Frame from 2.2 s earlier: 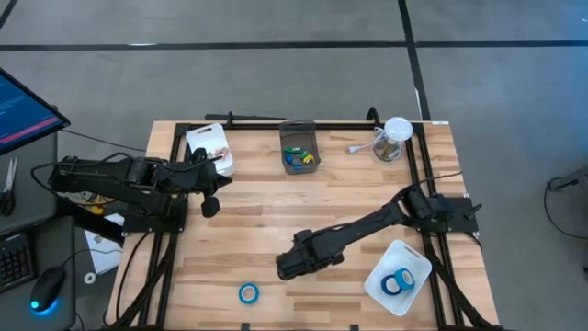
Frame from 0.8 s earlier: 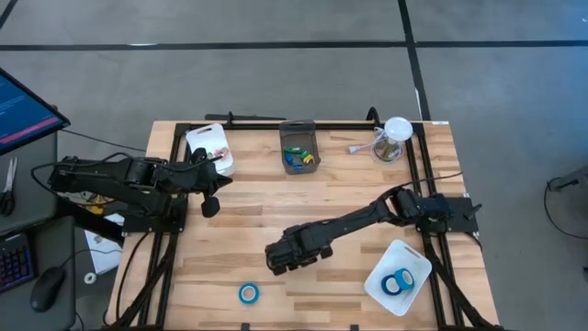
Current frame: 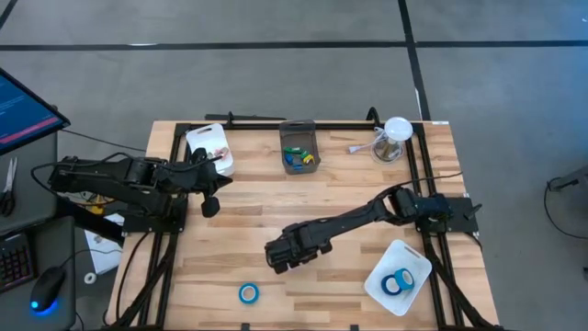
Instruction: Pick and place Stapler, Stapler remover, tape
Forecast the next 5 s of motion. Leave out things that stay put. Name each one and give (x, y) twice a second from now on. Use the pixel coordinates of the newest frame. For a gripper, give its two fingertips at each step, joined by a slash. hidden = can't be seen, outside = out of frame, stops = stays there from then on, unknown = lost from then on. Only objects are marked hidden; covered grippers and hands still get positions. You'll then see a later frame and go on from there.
robot's right gripper: (296, 260)/(302, 258) (293, 265)/(299, 263) (288, 259)/(294, 257) (289, 260)/(295, 258) (290, 261)/(296, 260) (291, 263)/(296, 261) (292, 261)/(292, 261) (291, 248)/(292, 248) (291, 211)/(291, 211) (286, 169)/(286, 169) (279, 150)/(279, 150)

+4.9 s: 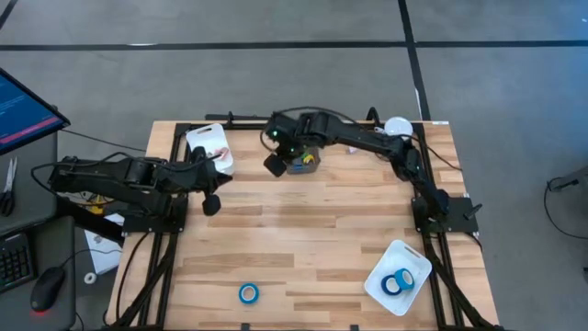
purple staple remover: hidden hidden (249, 148) (237, 149) (234, 148) (243, 135) (253, 127) (254, 134) (255, 135) (257, 138) (259, 138)
robot's left gripper: (232, 178)/(232, 178) (226, 167)/(227, 167) (215, 154)/(215, 154) (191, 135)/(191, 135) (194, 139)/(194, 139) (204, 152)/(205, 152) (229, 148)/(230, 149) (236, 142)/(239, 144) (247, 151)/(249, 153) (250, 144)/(252, 146) (259, 145)/(260, 147)
robot's right gripper: (281, 155)/(281, 155) (269, 145)/(269, 145) (249, 149)/(249, 149) (238, 150)/(238, 150) (232, 158)/(232, 158) (247, 127)/(247, 127) (258, 131)/(258, 131) (255, 137)/(255, 137) (258, 135)/(258, 135) (259, 140)/(259, 140) (259, 140)/(259, 140)

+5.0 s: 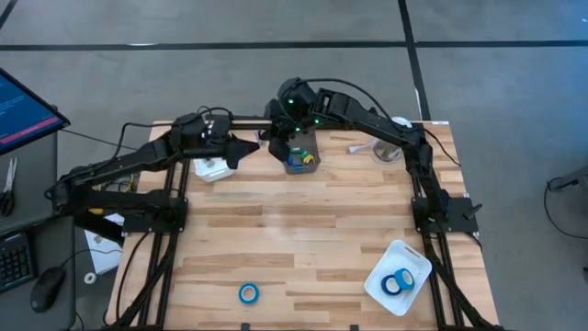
purple staple remover: (259, 138) (260, 142) (259, 143) (259, 142) (258, 140) (259, 139) (247, 136) (227, 139) (213, 142) hidden hidden
robot's left gripper: (259, 145)/(260, 147) (258, 145)/(260, 148) (261, 146)/(264, 151) (262, 146)/(263, 148) (262, 146)/(263, 147) (262, 146)/(263, 147) (254, 144)/(254, 145) (218, 144)/(218, 144) (214, 154)/(215, 154) (218, 162)/(218, 162) (215, 160)/(219, 162)
robot's right gripper: (259, 140)/(259, 140) (262, 144)/(262, 144) (260, 146)/(260, 146) (260, 145)/(260, 145) (259, 144)/(259, 144) (261, 138)/(262, 132) (285, 121)/(287, 115) (299, 104)/(300, 101) stops

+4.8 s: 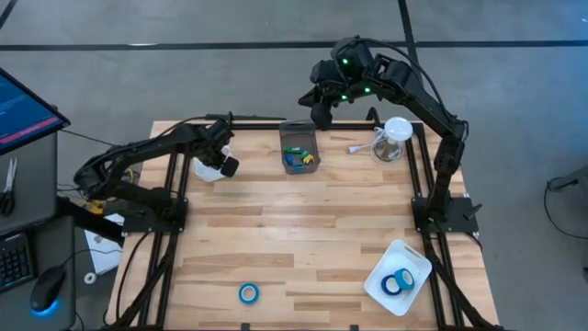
light blue tape roll: (248, 293) (248, 293) (248, 293) (248, 293) (248, 293) (248, 293) (248, 293) (248, 293) (248, 293) (253, 288) (274, 246)
robot's left gripper: (218, 164)/(219, 164) (216, 160)/(222, 164) (228, 168)/(229, 169) (235, 207)/(235, 207) (237, 249)/(237, 249) (241, 277)/(241, 277) (244, 281)/(244, 282) (248, 280)/(247, 292) (248, 280)/(247, 291) (255, 281)/(255, 282) (281, 223)/(281, 224)
robot's right gripper: (299, 103)/(299, 102) (299, 103)/(299, 102) (315, 108)/(315, 108) (338, 108)/(338, 108) (340, 126)/(340, 126) (333, 139)/(333, 139) (324, 146)/(324, 146) (324, 147)/(324, 147) (324, 147)/(324, 147) (326, 148)/(326, 148) (356, 153)/(356, 153)

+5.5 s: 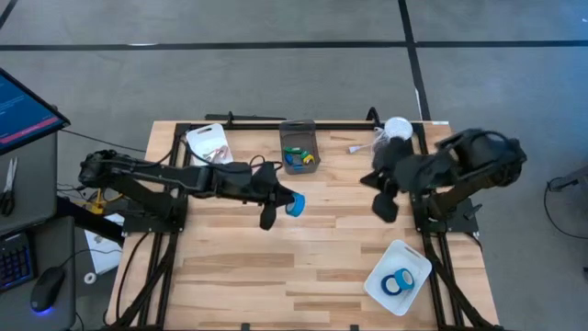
light blue tape roll: (295, 204) (298, 198) (299, 191) (300, 184) (301, 179) (304, 180) (309, 179) (317, 175) (340, 183) (370, 211) (380, 240)
robot's left gripper: (298, 197)/(298, 198) (303, 191)/(303, 192) (304, 186)/(304, 187) (304, 174)/(304, 175) (305, 173)/(305, 174) (307, 174)/(308, 175) (310, 175)/(310, 175) (303, 172)/(304, 176) (290, 171)/(290, 175) stops
robot's right gripper: (361, 180)/(361, 180) (340, 192)/(340, 192) (330, 186)/(330, 186) (314, 196)/(313, 195) (312, 192)/(310, 184) (308, 189)/(307, 180) (307, 183)/(306, 181) (308, 181)/(308, 180) (340, 182)/(340, 181) (370, 211)/(370, 211) (378, 246)/(378, 246)

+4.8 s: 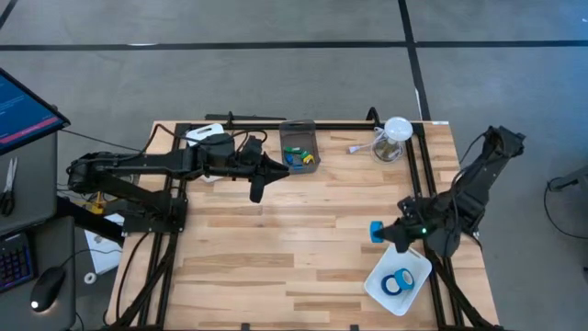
light blue tape roll: (377, 232) (386, 252) (391, 270) stops
robot's left gripper: (289, 170)/(289, 174) (289, 170)/(289, 174) (289, 169)/(289, 173) (289, 169)/(289, 173) (289, 169)/(289, 173) (282, 164)/(282, 168) (245, 148)/(245, 152) (219, 154)/(219, 154) (208, 166)/(208, 166) (210, 172)/(210, 172) (218, 177)/(218, 177)
robot's right gripper: (375, 233)/(375, 232) (385, 262)/(386, 261) (391, 269)/(392, 269) (389, 269)/(393, 267) (389, 274)/(398, 268) (366, 228)/(366, 224) (364, 179)/(364, 179) (375, 165)/(375, 165) (378, 167)/(378, 167) (383, 170)/(383, 170) (387, 172)/(387, 172)

